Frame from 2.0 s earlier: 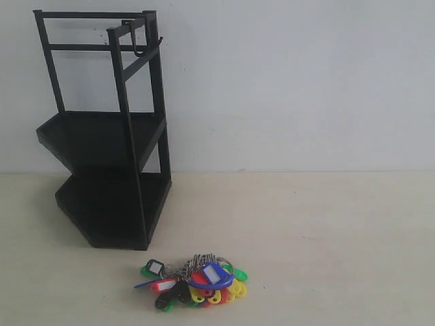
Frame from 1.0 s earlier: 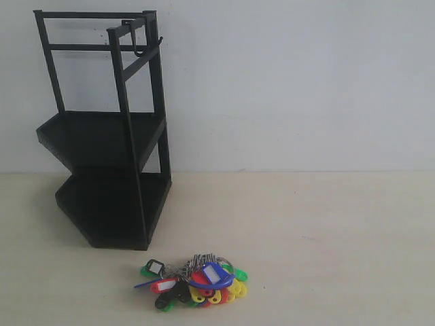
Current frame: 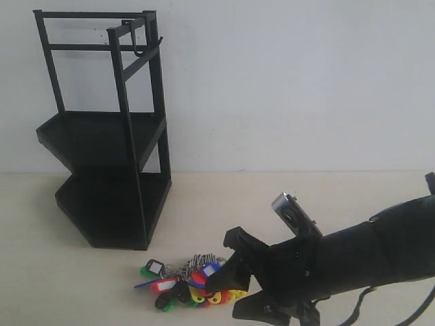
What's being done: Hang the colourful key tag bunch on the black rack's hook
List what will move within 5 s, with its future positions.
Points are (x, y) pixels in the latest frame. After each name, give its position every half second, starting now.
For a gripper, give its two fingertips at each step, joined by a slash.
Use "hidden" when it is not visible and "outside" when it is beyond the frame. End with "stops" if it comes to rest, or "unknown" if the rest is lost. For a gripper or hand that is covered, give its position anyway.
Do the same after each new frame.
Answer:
colourful key tag bunch: (195, 282) (194, 282) (194, 282) (195, 273) (197, 259) (200, 244) (214, 200) (231, 174) (243, 154) (223, 151) (200, 138)
robot's right gripper: (207, 286)/(235, 311) (203, 285)/(222, 307) (201, 282)/(219, 303) (204, 275)/(221, 296) (215, 278)/(219, 281) (209, 233)/(211, 234) (235, 150)/(238, 149) (248, 131)/(251, 130) (246, 112)/(250, 111) (231, 108)/(234, 107) (222, 93)/(225, 92)

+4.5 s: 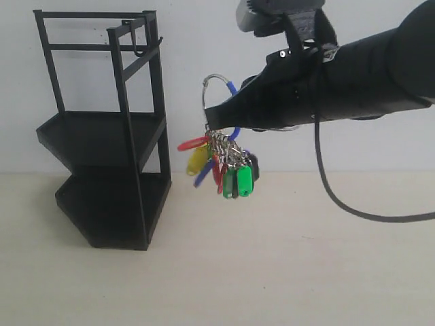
colourful key tag bunch: (223, 151) (200, 138) (181, 118) (169, 109) (156, 113) (149, 117) stops
robot's right gripper: (231, 108)/(234, 107) (222, 93)/(225, 92) (193, 77)/(196, 76) (170, 63)/(173, 62) (158, 70)/(161, 69) (147, 80)/(159, 75) (131, 63)/(170, 51) (179, 122)/(179, 121) (214, 174)/(214, 174) (214, 175)/(214, 175) (223, 203)/(224, 203)

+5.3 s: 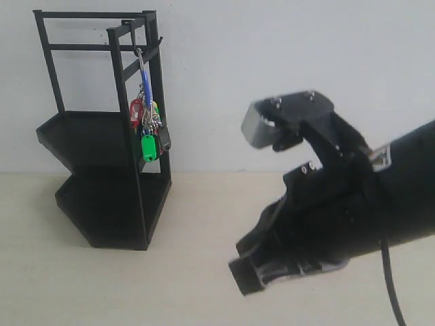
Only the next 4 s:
robot's right gripper: (241, 251)/(242, 251) (335, 311)/(335, 311) outside outside outside stops

